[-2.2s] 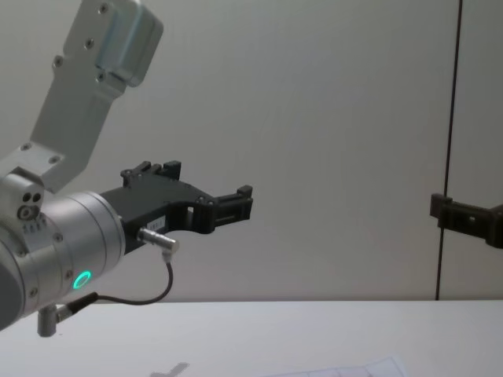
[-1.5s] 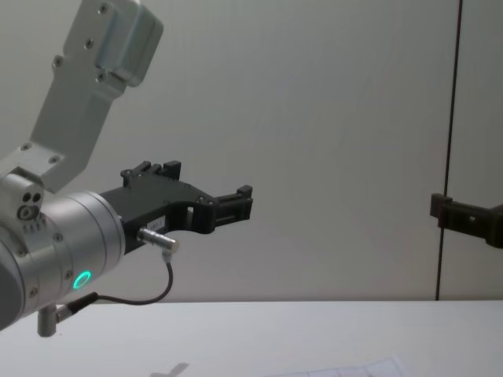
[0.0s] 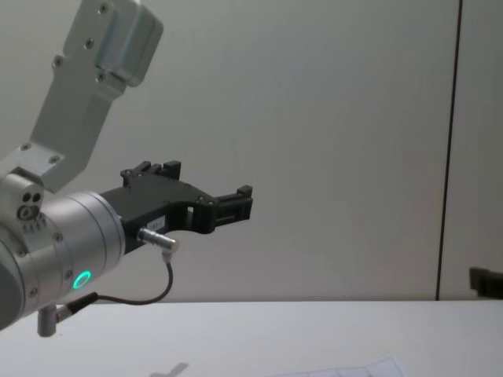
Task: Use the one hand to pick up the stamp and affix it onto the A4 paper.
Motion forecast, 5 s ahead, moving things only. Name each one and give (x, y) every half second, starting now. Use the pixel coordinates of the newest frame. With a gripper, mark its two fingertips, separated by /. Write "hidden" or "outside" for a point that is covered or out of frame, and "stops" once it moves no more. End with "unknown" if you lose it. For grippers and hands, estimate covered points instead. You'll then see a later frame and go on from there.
brown wooden stamp: hidden hidden hidden hidden hidden hidden hidden hidden (476, 351) (450, 375) hidden
right gripper: (474, 280)/(501, 255) outside outside outside outside outside outside outside (467, 346)/(488, 341) (447, 375)/(468, 375) outside

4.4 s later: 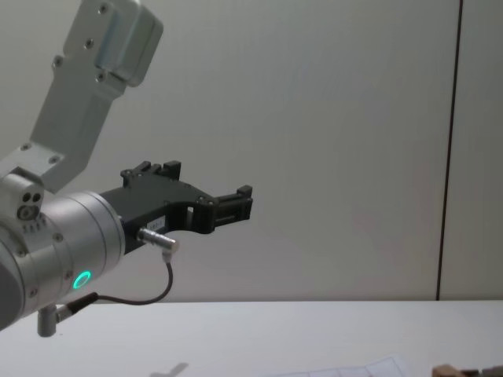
brown wooden stamp: (450, 375) hidden hidden hidden hidden (452, 318) hidden hidden hidden hidden hidden
right gripper: (447, 375)/(468, 375) outside outside outside outside (436, 313)/(461, 304) outside outside outside outside outside

